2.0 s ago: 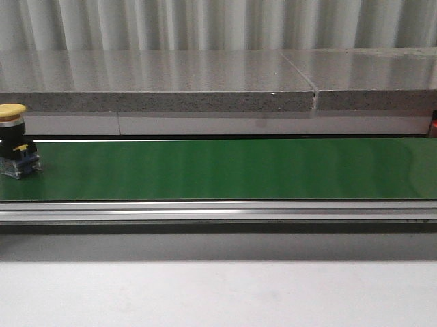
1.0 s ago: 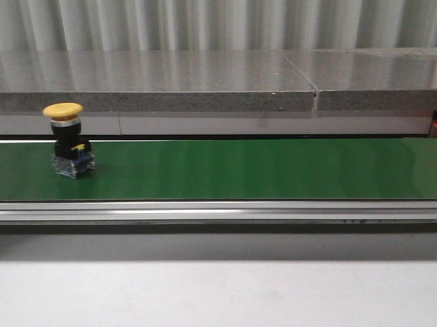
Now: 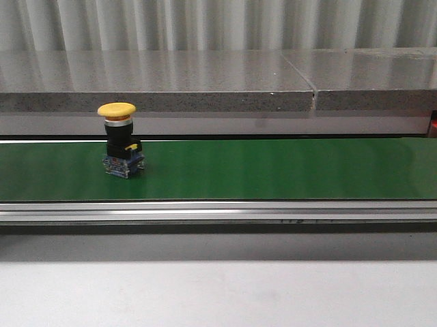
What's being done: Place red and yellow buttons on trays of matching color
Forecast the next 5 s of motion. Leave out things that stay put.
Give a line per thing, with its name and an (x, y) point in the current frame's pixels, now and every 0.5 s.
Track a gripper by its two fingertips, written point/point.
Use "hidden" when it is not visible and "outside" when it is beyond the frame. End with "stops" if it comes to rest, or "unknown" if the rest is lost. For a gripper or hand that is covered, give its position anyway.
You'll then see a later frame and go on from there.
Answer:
yellow mushroom push button: (121, 140) (147, 140) (174, 140) (200, 140) (226, 139) (252, 139) (279, 139) (305, 138) (332, 138) (360, 138) (376, 127)
red mushroom push button: hidden hidden hidden hidden hidden (1, 142) (19, 141) (43, 141) (68, 140) (95, 140) (122, 140)
black robot gripper: outside outside outside outside outside outside outside outside outside (345, 125)/(401, 119) (346, 126)/(386, 120)

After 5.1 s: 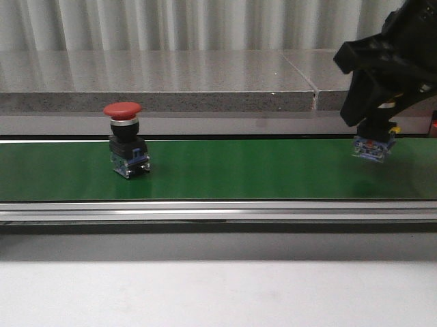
red mushroom push button: (127, 140) (153, 140) (179, 140) (205, 139) (230, 139) (256, 139) (283, 139) (310, 138) (340, 138) (368, 138) (394, 129)
black robot gripper: (348, 124)/(384, 119) outside outside outside outside outside outside outside outside outside (375, 130)/(409, 125)

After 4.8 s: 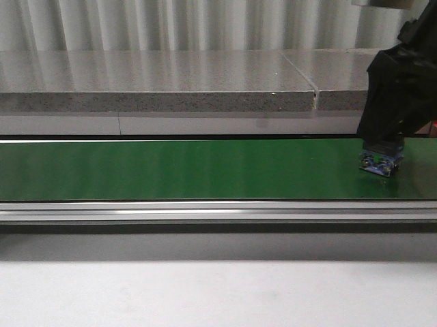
red mushroom push button: (385, 138) (408, 115) hidden hidden hidden hidden hidden hidden hidden hidden hidden
black robot gripper: (365, 140)/(406, 133) (389, 116)/(414, 113) outside outside outside outside outside outside outside outside outside

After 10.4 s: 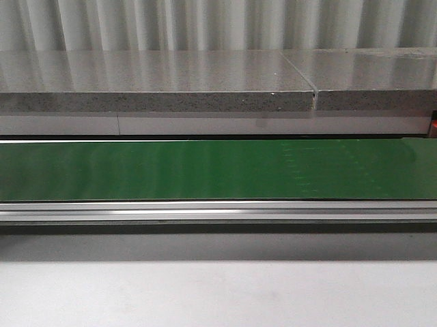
yellow mushroom push button: hidden hidden hidden hidden (6, 145) (27, 145) (54, 144) (84, 144) (113, 144) (139, 144) (165, 144)

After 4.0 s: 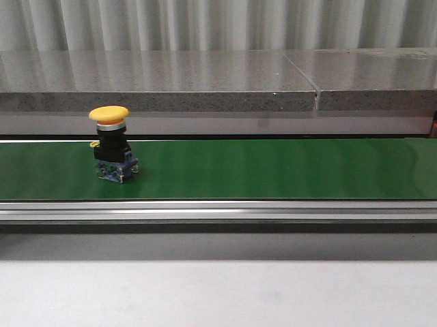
yellow mushroom push button: (113, 144) (139, 144) (165, 144) (190, 144) (219, 144) (248, 143) (277, 143) (305, 143) (332, 142) (361, 142) (390, 142)
red mushroom push button with yellow tab: hidden hidden hidden hidden hidden hidden (1, 151) (21, 149) (41, 146) (65, 145) (92, 145)

